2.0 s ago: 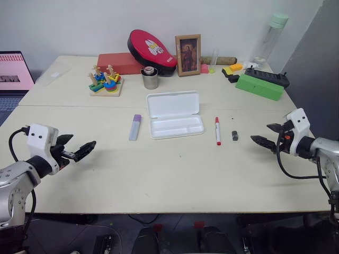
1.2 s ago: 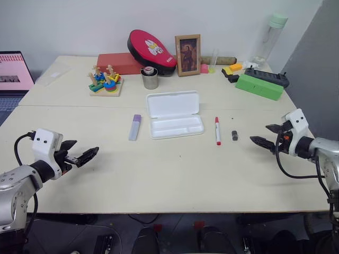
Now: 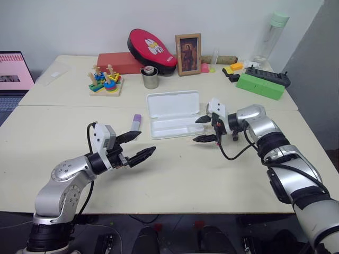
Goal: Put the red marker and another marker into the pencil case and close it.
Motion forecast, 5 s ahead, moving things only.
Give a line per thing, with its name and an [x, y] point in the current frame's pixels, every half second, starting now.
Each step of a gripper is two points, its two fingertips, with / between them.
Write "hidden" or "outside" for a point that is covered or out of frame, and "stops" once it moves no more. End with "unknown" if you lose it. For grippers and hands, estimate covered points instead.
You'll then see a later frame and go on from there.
white pencil case: [175, 115] [175, 115] [174, 115] [174, 115] [169, 135] [170, 135] [172, 137] stops
red marker: [218, 131] [218, 131] [218, 131] [218, 131] [218, 131] [218, 131] [218, 131] [218, 131] [218, 131] [200, 122] [178, 111]
left gripper: [141, 132]/[156, 147] [142, 129]/[157, 143] [142, 126]/[157, 141] [132, 131]/[149, 146] [122, 142]/[139, 156] [123, 141]/[140, 156] [134, 138]/[150, 154] [147, 134]/[161, 152] [158, 128]/[170, 146] [149, 130]/[162, 147] [136, 134]/[151, 149]
right gripper: [195, 122]/[193, 140] [191, 129]/[188, 145] [189, 133]/[188, 138] [188, 134]/[187, 138] [186, 154]/[185, 158] [186, 155]/[186, 159] [195, 133]/[192, 147] [210, 123]/[201, 136] [219, 132]/[207, 137] [204, 123]/[196, 128] [185, 112]/[181, 118]

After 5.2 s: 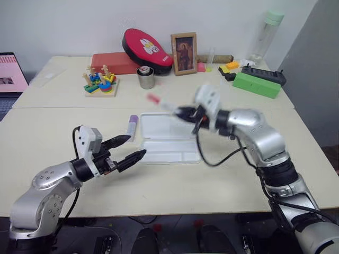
red marker: [169, 106] [162, 138] [164, 147] [166, 143] stops
purple highlighter: [135, 128] [135, 128] [135, 128] [135, 128] [135, 128] [135, 127] [137, 116] [155, 135] [158, 143] [162, 151] [162, 155]
left gripper: [131, 136]/[147, 150] [123, 141]/[141, 153] [116, 140]/[136, 150] [104, 132]/[126, 135] [118, 131]/[136, 133] [127, 132]/[139, 133] [128, 120]/[137, 124] [144, 134]/[148, 144] [149, 139]/[152, 150] [154, 145]/[155, 155] [155, 148]/[156, 159]
right gripper: [177, 108]/[175, 114] [168, 132]/[167, 141] [168, 133]/[167, 147] [166, 112]/[161, 137] [171, 110]/[162, 132] [174, 108]/[164, 129] [183, 104]/[174, 126] [204, 110]/[198, 132] [206, 114]/[198, 136] [208, 118]/[199, 139] [210, 120]/[199, 141]

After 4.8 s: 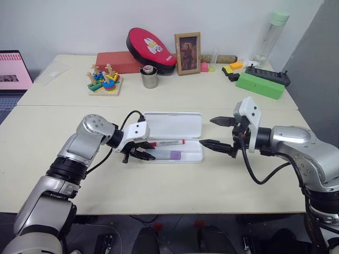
small dark eraser: hidden hidden [235, 135] [235, 135] [233, 133] [225, 129] [196, 143] [193, 154] [192, 157] stops
left gripper: [155, 148]/[156, 158] [156, 149]/[156, 160] [166, 132]/[168, 154] [187, 112]/[197, 134] [187, 110]/[199, 131] [177, 115]/[188, 136] [153, 130]/[163, 151] [150, 129]/[161, 150] [148, 128]/[160, 148] [130, 116]/[147, 129] [127, 115]/[145, 127]
right gripper: [210, 120]/[199, 141] [210, 120]/[199, 141] [217, 117]/[204, 134] [238, 126]/[223, 133] [235, 129]/[224, 134] [225, 126]/[220, 128] [193, 140]/[190, 144] [191, 146]/[187, 155] [189, 135]/[184, 153] [195, 99]/[188, 111] [193, 100]/[189, 105]

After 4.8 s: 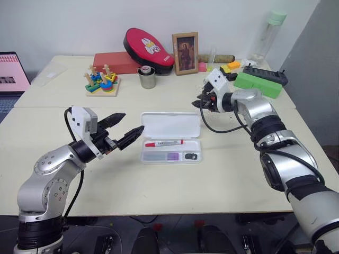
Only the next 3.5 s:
white pencil case: [173, 138] [173, 138] [173, 138] [173, 138] [171, 142] [170, 148] stops
left gripper: [126, 114]/[144, 126] [128, 116]/[146, 129] [128, 119]/[146, 132] [129, 120]/[146, 134] [129, 121]/[146, 135] [127, 129]/[143, 143] [125, 133]/[140, 149] [109, 124]/[126, 135]
right gripper: [197, 96]/[192, 103] [188, 105]/[186, 108] [189, 99]/[187, 101] [192, 104]/[190, 106] [185, 117]/[184, 119] [180, 133]/[178, 136] [179, 145]/[178, 147] [195, 126]/[190, 133]

